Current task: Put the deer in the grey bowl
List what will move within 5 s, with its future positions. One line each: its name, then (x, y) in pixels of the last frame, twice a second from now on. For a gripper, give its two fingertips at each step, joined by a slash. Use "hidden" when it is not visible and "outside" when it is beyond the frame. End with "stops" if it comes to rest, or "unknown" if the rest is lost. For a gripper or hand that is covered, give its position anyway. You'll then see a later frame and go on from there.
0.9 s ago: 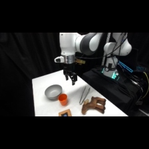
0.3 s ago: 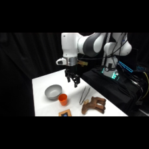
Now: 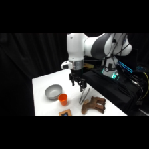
brown plush deer: (94, 105) (94, 105) (94, 105) (94, 106) (93, 106) (91, 104) (89, 102) (79, 96) (67, 90) (55, 83) (51, 86)
black robot gripper: (73, 86)/(82, 92) (80, 92)/(90, 99) (82, 98)/(95, 105) (85, 102)/(95, 107) (88, 103)/(94, 108) (87, 102)/(92, 105) (86, 100)/(89, 103) (77, 93)/(80, 96) (65, 85)/(67, 88) (54, 77)/(55, 80) (49, 81)/(50, 84)

